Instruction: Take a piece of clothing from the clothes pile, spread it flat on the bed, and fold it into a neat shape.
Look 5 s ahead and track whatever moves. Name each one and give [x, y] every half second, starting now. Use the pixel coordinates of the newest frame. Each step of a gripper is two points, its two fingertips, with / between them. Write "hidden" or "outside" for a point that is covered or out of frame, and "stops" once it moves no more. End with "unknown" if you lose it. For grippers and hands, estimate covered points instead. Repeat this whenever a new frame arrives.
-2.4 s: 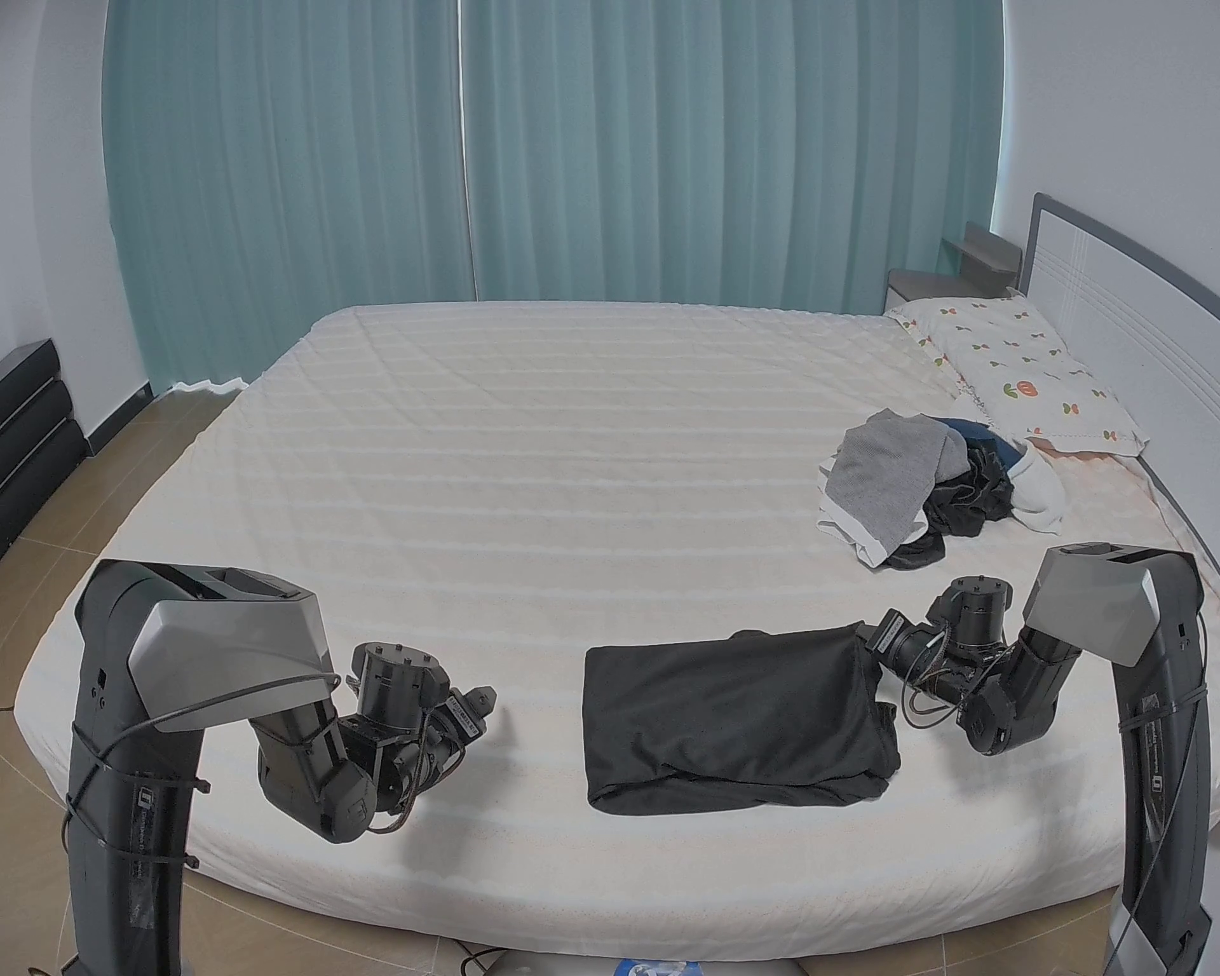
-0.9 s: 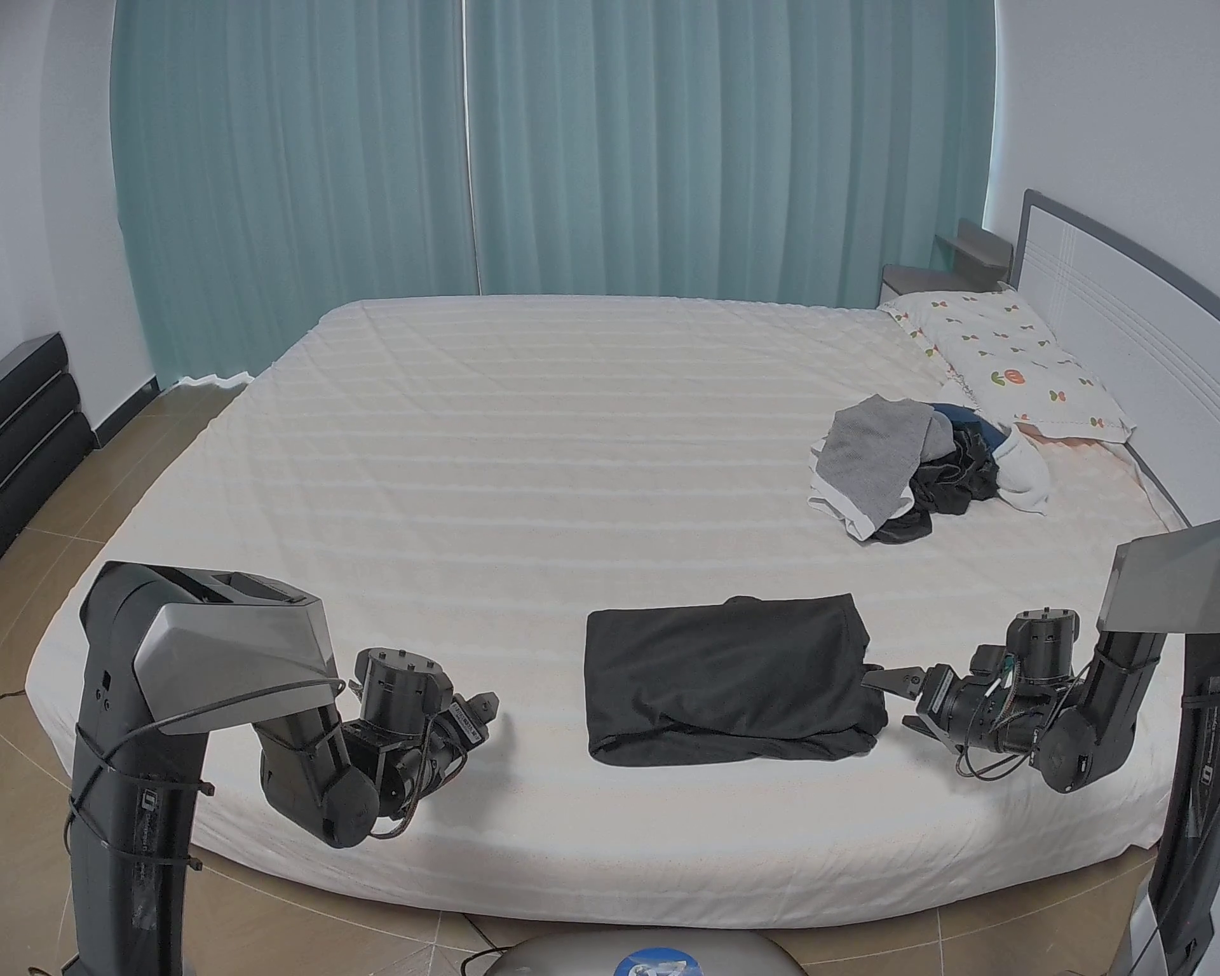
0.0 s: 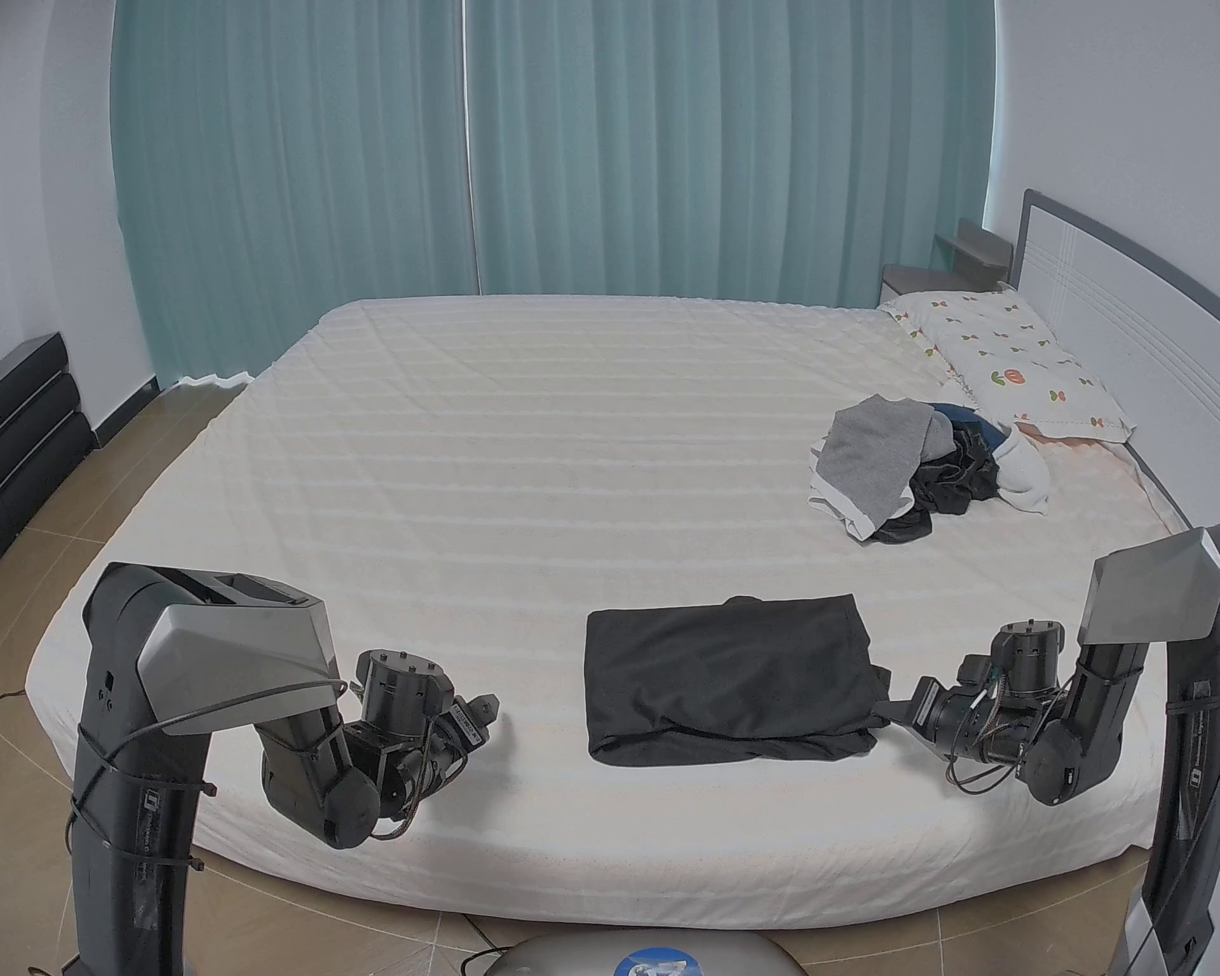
black folded garment: [732, 682] [736, 684] [738, 684] [739, 697] [740, 708] [740, 707] [740, 706] [739, 704] [737, 691] [709, 683] [658, 687]
robot's left gripper: [426, 743]/[493, 701] [426, 743]/[493, 701] [425, 742]/[492, 701] [423, 740]/[490, 698] [424, 740]/[490, 698] [424, 739]/[490, 698] [424, 739]/[490, 698] [424, 739]/[490, 697] [430, 729]/[496, 687] [432, 722]/[497, 678] [424, 716]/[487, 669]
robot's right gripper: [878, 702]/[880, 704] [900, 703]/[902, 705] [884, 709]/[916, 728] [877, 641]/[917, 677] [849, 607]/[886, 649] [863, 613]/[865, 615] [860, 604]/[877, 625] [876, 597]/[909, 642] stops

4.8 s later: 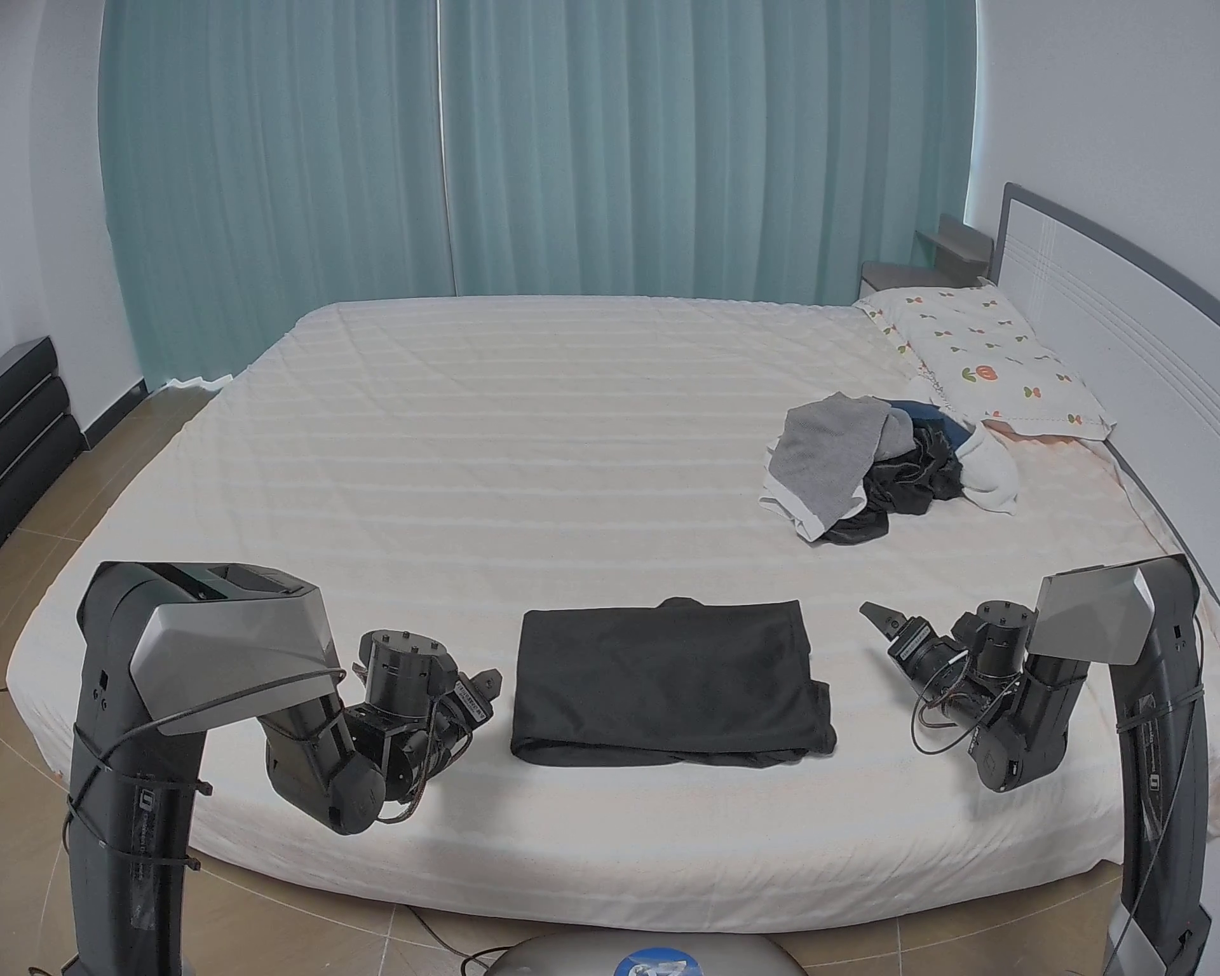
black folded garment: [669, 684] [642, 692] [642, 692] [642, 692] [642, 692] [640, 692] stops
robot's left gripper: [429, 718]/[494, 674] [409, 695]/[470, 646] [442, 684]/[504, 642] [459, 699]/[524, 660] [493, 685]/[503, 679] [492, 684]/[496, 682] [493, 686]/[497, 684] [486, 683]/[490, 681] [481, 682]/[485, 680] [473, 686]/[477, 684] [472, 688]/[476, 686]

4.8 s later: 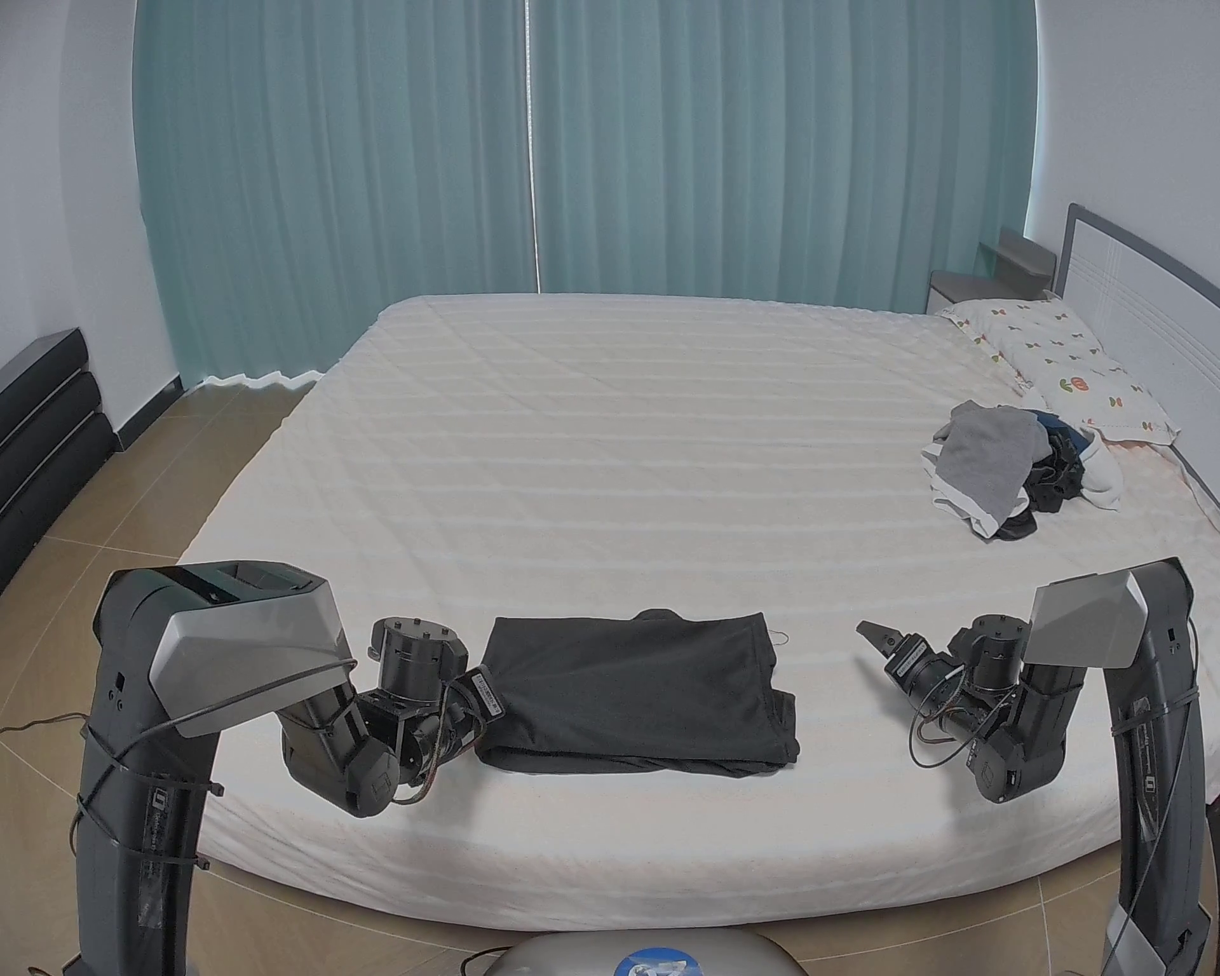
robot's left gripper: [472, 686]/[476, 684] [470, 691]/[474, 689] [465, 696]/[478, 690] [409, 703]/[475, 664] [353, 663]/[421, 620] [261, 618]/[340, 583] [155, 623]/[238, 606] [52, 683]/[140, 698] outside/[62, 745] outside/[62, 804] [21, 786]/[106, 827]
robot's right gripper: [864, 620]/[898, 665] [864, 621]/[898, 665] [863, 621]/[898, 665] [869, 622]/[903, 667] [899, 589]/[932, 642] [976, 582]/[1018, 622] [1068, 627]/[1104, 655] [1140, 714]/[1189, 679] [1154, 825]/outside stops

